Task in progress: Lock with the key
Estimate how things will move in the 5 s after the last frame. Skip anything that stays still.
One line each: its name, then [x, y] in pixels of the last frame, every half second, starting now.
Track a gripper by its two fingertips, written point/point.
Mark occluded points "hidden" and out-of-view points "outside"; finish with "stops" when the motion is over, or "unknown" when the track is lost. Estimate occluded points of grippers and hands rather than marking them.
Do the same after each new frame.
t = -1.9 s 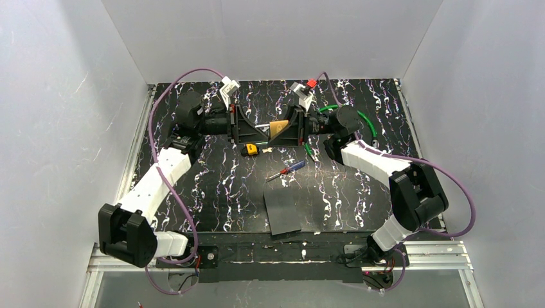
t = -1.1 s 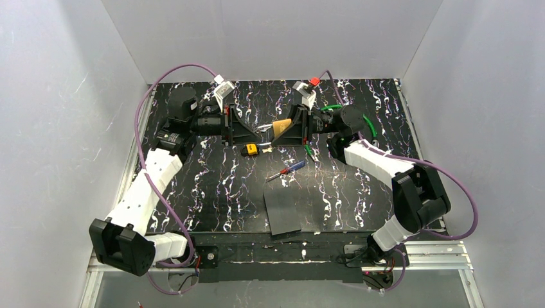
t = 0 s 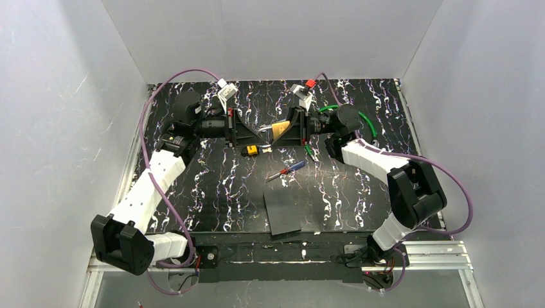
brass padlock: [277, 134] [276, 135] [275, 135] [277, 138] [271, 152] [270, 159] [270, 161] [266, 158] [246, 149] [219, 156] [215, 161]
left gripper: [264, 142]/[261, 139] [266, 143]/[263, 139] [266, 145]/[264, 141] [266, 146]/[263, 143] [260, 158]/[257, 154] [258, 164]/[256, 161] [258, 165]/[256, 162] [254, 161]/[253, 159] [237, 154]/[235, 151] [212, 158]/[211, 155] [209, 161]/[208, 157]
right gripper: [271, 145]/[281, 130] [270, 146]/[280, 131] [270, 148]/[279, 132] [279, 146]/[283, 128] [287, 146]/[286, 136] [288, 155]/[286, 149] [285, 161]/[284, 155] [285, 160]/[285, 157] [291, 159]/[292, 156] [293, 163]/[293, 160] [289, 168]/[289, 166]

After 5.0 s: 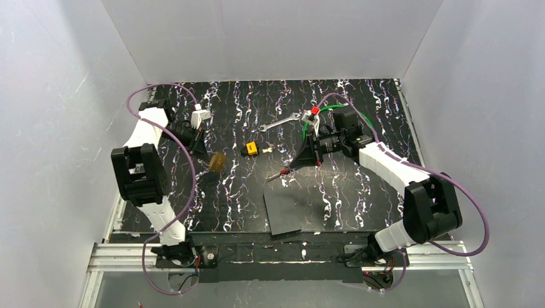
left gripper: [209, 161]/[208, 157] [205, 154]/[205, 151] [203, 155]/[203, 151] [200, 150]/[201, 145] [196, 140]/[199, 135] [193, 130]/[197, 124] [194, 132]/[198, 126] [197, 135]/[201, 129] [199, 139]/[203, 133] stops
right gripper: [289, 168]/[289, 166] [278, 165]/[278, 163] [255, 160]/[255, 157] [242, 157]/[242, 154] [237, 156]/[237, 153] [233, 156]/[232, 152] [265, 149]/[262, 144] [311, 140]/[305, 134] [356, 131]/[349, 123] [369, 123]/[360, 118] [374, 125]/[366, 122]

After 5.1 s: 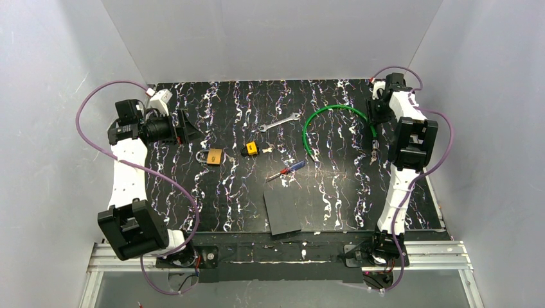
green cable lock: [340, 130] [343, 126] [353, 106] [347, 92] [332, 90] [316, 109] [299, 127] [290, 134] [288, 140] [288, 139] [287, 134]
left gripper: [200, 140]/[204, 134] [200, 138]/[204, 132] [202, 135]/[204, 129] [225, 128]/[227, 123] [252, 122]/[253, 117] [280, 118]/[279, 113] [295, 117]/[294, 113] [292, 122]/[290, 118] stops
right gripper: [376, 127]/[369, 124] [377, 121]/[373, 119] [387, 94]/[384, 90] [385, 80]/[382, 76] [373, 76]/[371, 73] [354, 91]/[352, 88] [334, 105]/[332, 103] [317, 123]/[314, 118] [318, 130]/[315, 125] [320, 127]/[317, 123] [318, 119]/[317, 116]

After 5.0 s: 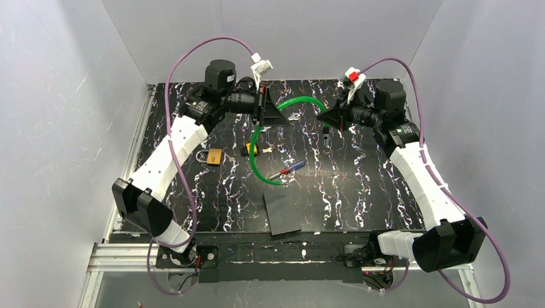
green cable lock: [287, 134] [293, 112] [295, 88] [294, 83] [293, 85] [293, 89] [294, 89] [297, 108] [297, 90] [307, 81] [316, 82]
left gripper: [290, 124]/[288, 121] [284, 143]/[283, 134] [280, 156]/[279, 145] [260, 159]/[252, 138] [256, 158]/[249, 132] [261, 156]/[256, 128] [272, 146]/[272, 140] [275, 173]/[274, 167] [280, 143]/[279, 138] [302, 123]/[300, 118] [320, 119]/[318, 115]
right gripper: [318, 119]/[317, 116] [322, 105]/[321, 102] [328, 88]/[327, 85] [327, 83]/[325, 79] [325, 83]/[323, 80] [322, 85]/[321, 82] [322, 86]/[320, 83] [322, 85]/[320, 82] [322, 88]/[320, 85] [319, 93]/[317, 90] [321, 96]/[319, 92]

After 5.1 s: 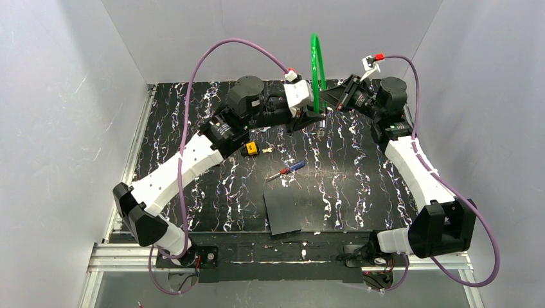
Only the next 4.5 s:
green cable lock: [318, 83] [323, 83] [324, 84] [327, 85] [330, 88] [333, 92] [323, 94] [317, 99] [316, 97] [316, 94]
left gripper: [324, 118]/[323, 114] [329, 118]/[328, 114] [330, 119]/[329, 115] [333, 120]/[331, 116] [333, 123]/[331, 119] [333, 126]/[331, 122] [317, 127]/[316, 122] [308, 128]/[307, 124] [305, 127]/[303, 123] [301, 133]/[299, 124]
right gripper: [321, 96]/[319, 93] [325, 97]/[323, 94] [326, 97]/[324, 94] [329, 98]/[327, 94] [332, 102]/[330, 98] [334, 106]/[332, 102] [323, 110]/[322, 107] [318, 119]/[316, 115] stops

